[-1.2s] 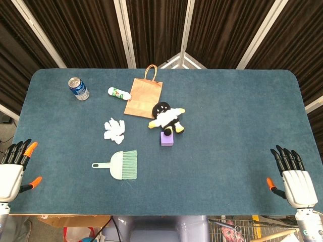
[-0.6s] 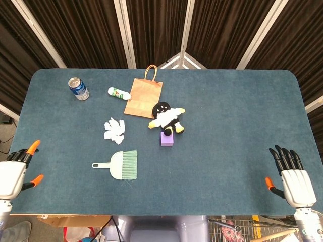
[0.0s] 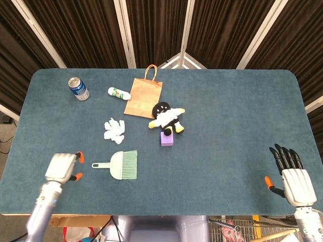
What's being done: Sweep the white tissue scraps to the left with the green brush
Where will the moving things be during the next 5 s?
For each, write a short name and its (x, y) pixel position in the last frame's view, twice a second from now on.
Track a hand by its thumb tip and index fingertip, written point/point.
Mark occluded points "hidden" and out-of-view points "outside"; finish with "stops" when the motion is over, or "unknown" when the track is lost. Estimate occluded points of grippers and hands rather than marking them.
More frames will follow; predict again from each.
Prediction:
green hand brush: (116, 165) (116, 165) (116, 165) (116, 164) (119, 153) (125, 138) (106, 128) (82, 118) (94, 125) (115, 137) (69, 117)
large white tissue scrap: (115, 127) (115, 127) (115, 127) (115, 127) (115, 127) (115, 127) (115, 127) (105, 123) (108, 122) (115, 123) (104, 119)
small white tissue scrap: (108, 135) (108, 135) (108, 135) (108, 135) (108, 135) hidden hidden (100, 133) hidden hidden (90, 130)
medium white tissue scrap: (118, 139) (118, 139) (118, 139) (118, 139) (118, 139) hidden (118, 139) (118, 139) hidden hidden (99, 136)
left robot hand: (82, 174)/(82, 162) (101, 170)/(103, 162) (106, 170)/(107, 162) (106, 168)/(107, 159) (108, 153)/(109, 146) (116, 136)/(118, 129) (96, 128)/(99, 121) (72, 120)/(72, 113) (84, 127)/(85, 120) (105, 137)/(107, 130) (59, 120)/(59, 113)

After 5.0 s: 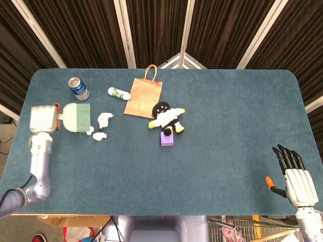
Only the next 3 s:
green hand brush: (69, 117) (88, 111) (95, 130) (47, 120) (61, 115) (90, 146) (103, 163)
large white tissue scrap: (104, 119) (93, 124) (93, 124) (69, 126) stops
small white tissue scrap: (90, 130) hidden hidden (71, 115) hidden (75, 115) (75, 115)
medium white tissue scrap: (99, 136) (94, 134) hidden hidden hidden (56, 118) (56, 118)
left robot hand: (59, 120)/(59, 113) (78, 115)/(77, 107) (87, 132)/(87, 125) (36, 125)/(35, 118) (48, 121)/(48, 113) (78, 148)/(80, 141) (84, 172)/(87, 144)

